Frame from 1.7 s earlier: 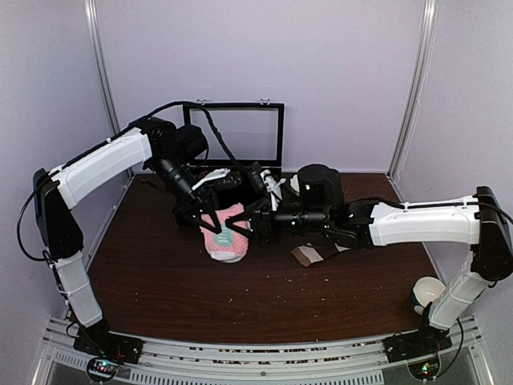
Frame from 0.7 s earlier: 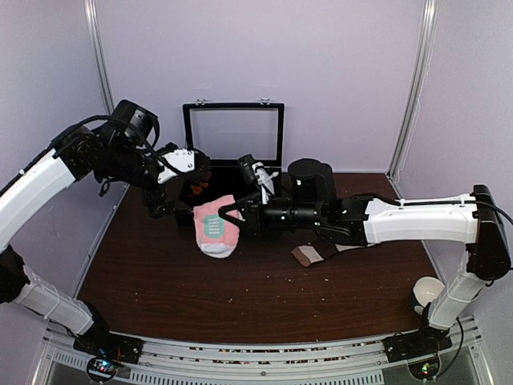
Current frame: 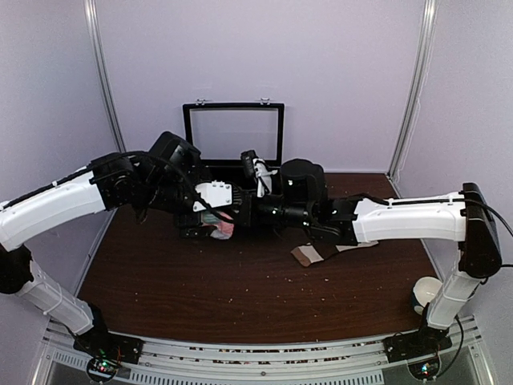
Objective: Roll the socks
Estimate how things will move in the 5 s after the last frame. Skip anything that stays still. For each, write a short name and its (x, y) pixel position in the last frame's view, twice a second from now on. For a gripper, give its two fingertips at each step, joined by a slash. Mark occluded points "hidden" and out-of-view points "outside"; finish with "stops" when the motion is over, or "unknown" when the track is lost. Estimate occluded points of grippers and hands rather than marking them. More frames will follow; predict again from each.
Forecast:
pink, teal and white sock: (215, 217) (216, 209) (218, 200) (219, 195) (218, 196) (216, 198) (213, 203) (224, 206) (211, 207) (201, 215) (202, 211)
left gripper: (216, 229)/(220, 212) (216, 215)/(220, 201) (215, 201)/(220, 191) (213, 196)/(217, 187) (210, 201)/(213, 192) (206, 208)/(209, 200) (202, 216)/(205, 212) (197, 211)/(202, 188) (193, 203)/(199, 186) (198, 203)/(205, 193) (201, 198)/(206, 194)
right gripper: (215, 205)/(216, 209) (216, 196)/(217, 200) (218, 186)/(218, 190) (218, 184)/(217, 188) (215, 190)/(215, 195) (213, 195)/(214, 200) (214, 199)/(215, 203) (224, 201)/(225, 205) (210, 202)/(211, 206) (199, 209)/(201, 213) (199, 211)/(202, 215)

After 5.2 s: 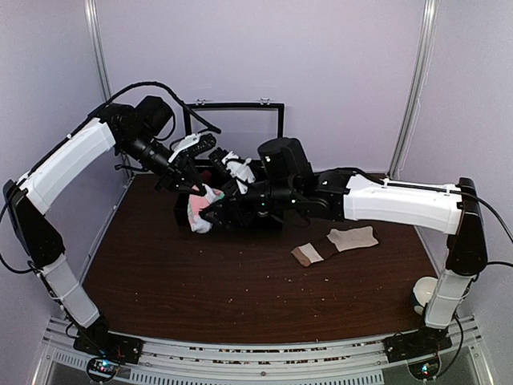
pink, teal and white sock: (204, 209) (196, 174) (197, 191) (197, 196) (195, 200) stops
left gripper: (202, 195)/(207, 192) (192, 167)/(199, 163) (194, 183)/(200, 180) (194, 192)/(200, 188) (192, 198)/(198, 195) (184, 200)/(193, 196) (178, 186)/(189, 180) (193, 197)/(200, 194) (189, 199)/(196, 196) (168, 178)/(182, 172) (156, 189)/(172, 183)
right gripper: (200, 212)/(203, 217) (266, 173)/(276, 193) (275, 181)/(285, 207) (272, 184)/(285, 209) (271, 188)/(284, 213) (270, 193)/(284, 217) (269, 196)/(284, 222) (271, 198)/(285, 224) (299, 185)/(304, 209) (313, 211)/(315, 231) (297, 240)/(301, 258)

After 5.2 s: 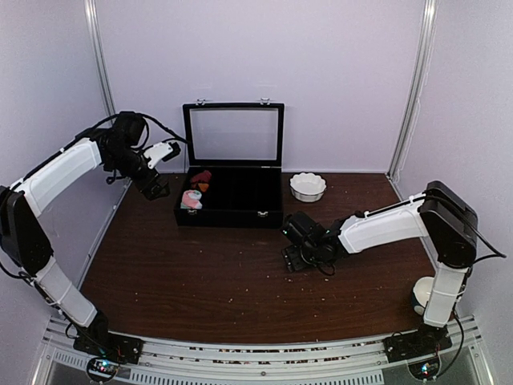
brown and beige sock: hidden hidden (320, 246) (293, 257) (280, 272) (280, 272) (280, 272) (280, 272) (281, 268) stops
left gripper: (152, 200)/(168, 194) (153, 205)/(169, 202) (150, 209)/(166, 207) (155, 218)/(169, 216) (177, 233)/(186, 232) (206, 241)/(215, 241) (236, 249)/(243, 249) (261, 265)/(267, 264) (269, 272)/(277, 272) stops
right gripper: (284, 253)/(290, 271) (285, 249)/(291, 266) (275, 250)/(282, 265) (262, 276)/(270, 288) (268, 307)/(276, 318) (285, 296)/(295, 313) (303, 284)/(314, 309) (310, 297)/(325, 321) (302, 320)/(316, 335) (293, 323)/(302, 331) (281, 312)/(288, 318)

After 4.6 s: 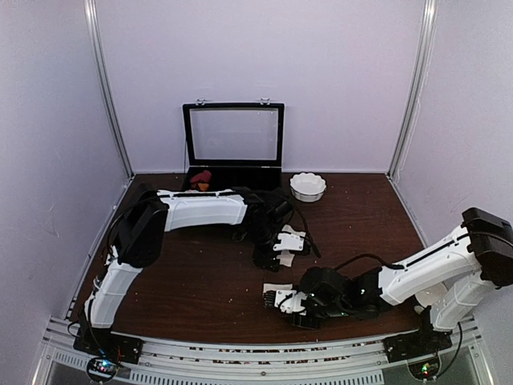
left gripper: (269, 269)/(277, 270) (269, 270)/(277, 271) (251, 265)/(259, 265) (234, 259)/(241, 258) (240, 290)/(247, 288) (248, 304)/(255, 300) (249, 305)/(256, 301) (248, 307)/(256, 303) (250, 303)/(258, 300) stops
right gripper: (290, 319)/(298, 326) (277, 310)/(284, 315) (273, 306)/(276, 312) (269, 303)/(268, 309) (268, 300)/(267, 305) (267, 298)/(266, 303) stops

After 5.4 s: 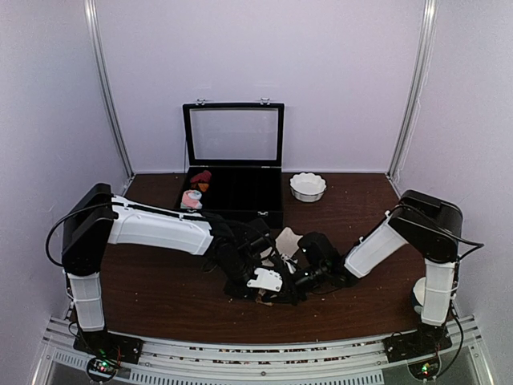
left gripper: (251, 299)/(258, 297) (248, 297)/(255, 295) (247, 295)/(252, 294) (247, 295)/(252, 293) (249, 293)/(253, 291) (251, 290)/(255, 289) stops
right gripper: (264, 297)/(263, 302) (264, 297)/(263, 301) (271, 301)/(272, 307) (278, 316)/(285, 329) (281, 320)/(294, 335) (281, 316)/(296, 329) (269, 315)/(280, 323) (267, 310)/(277, 319) (266, 306)/(276, 316) (264, 300)/(274, 310) (262, 295)/(270, 304)

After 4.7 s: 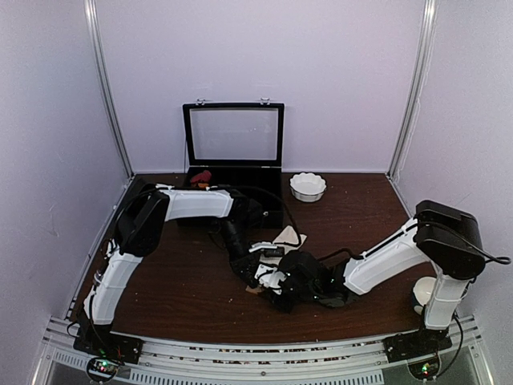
left gripper: (252, 287)/(256, 286) (248, 291)/(254, 288) (245, 294)/(251, 291) (242, 298)/(249, 294) (244, 295)/(251, 293) (245, 294)/(251, 292) (244, 295)/(249, 293) (244, 296)/(249, 294) (245, 301)/(249, 299) stops
right gripper: (263, 295)/(273, 306) (261, 294)/(268, 303) (260, 294)/(263, 300) (258, 293)/(258, 298) (258, 293)/(258, 298) (269, 296)/(269, 301) (274, 320)/(288, 331) (297, 310)/(307, 329) (275, 328)/(286, 338) (271, 322)/(282, 332) (270, 314)/(280, 323)

